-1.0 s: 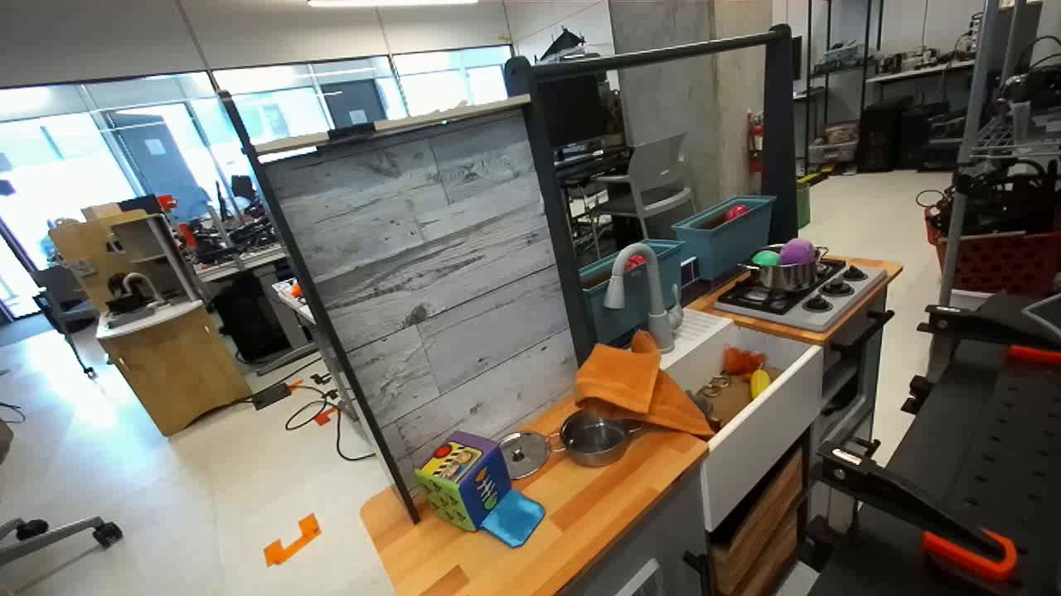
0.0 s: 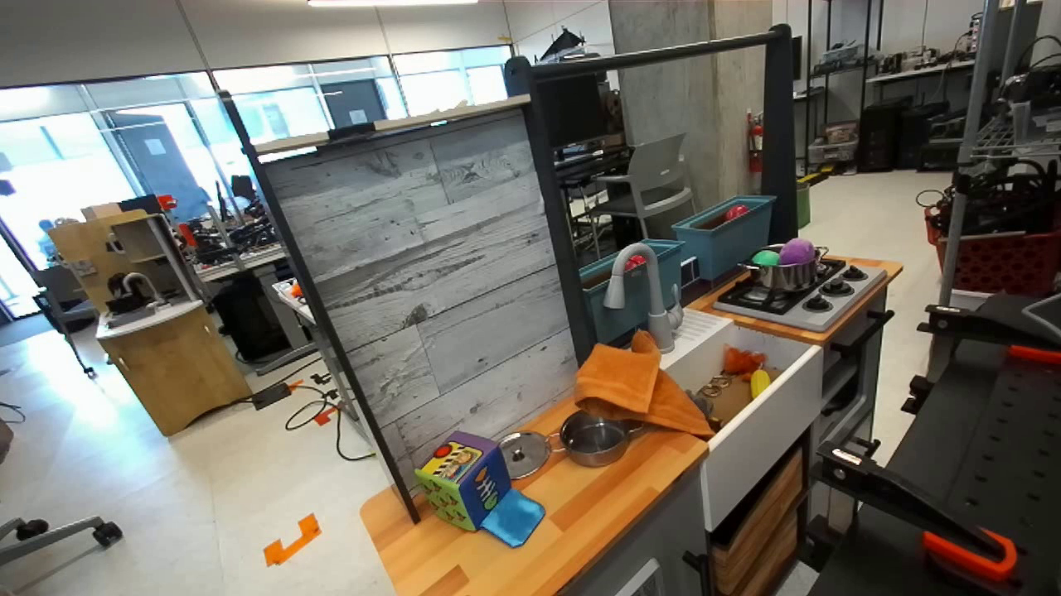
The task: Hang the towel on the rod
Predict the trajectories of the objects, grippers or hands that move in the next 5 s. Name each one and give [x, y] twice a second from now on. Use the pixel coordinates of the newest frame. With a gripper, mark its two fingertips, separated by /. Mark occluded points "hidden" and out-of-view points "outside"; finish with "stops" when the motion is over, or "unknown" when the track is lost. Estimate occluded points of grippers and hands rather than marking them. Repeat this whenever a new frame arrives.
orange towel: [640, 389] [640, 389] [640, 389] [640, 389] [640, 389] [640, 389] [640, 389] [640, 389] [639, 378] [631, 324] [614, 229]
gripper: outside [927, 33]/[890, 64] [781, 159]/[743, 184] [700, 269]/[655, 295] [659, 329]/[611, 355] [644, 349]/[605, 371] [633, 365]/[616, 374] [627, 372]/[626, 372] [634, 348]/[633, 349] [617, 253]/[616, 253] [623, 170]/[622, 170]

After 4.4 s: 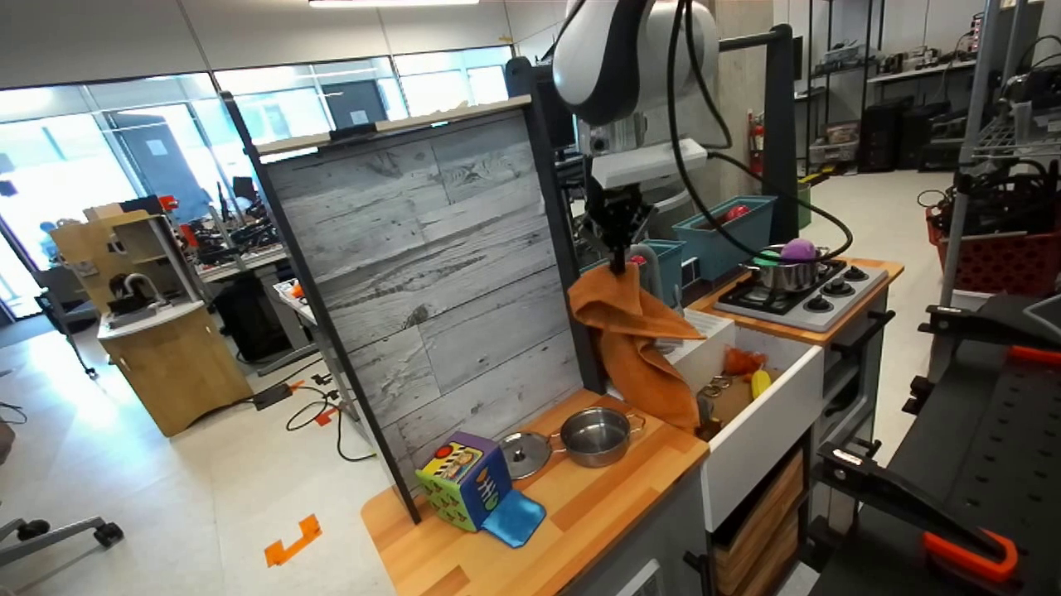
orange towel: [635, 343] [618, 248] [600, 154] [582, 80] [561, 46] [550, 35] [561, 70] [575, 105] [620, 136] [601, 104] [617, 95]
gripper: [617, 271]/[617, 271] [623, 187]/[623, 187] [590, 95]/[589, 94] outside outside outside outside [560, 32]/[559, 31] [611, 64]/[611, 64] [650, 25]/[649, 25] [722, 20]/[721, 19]

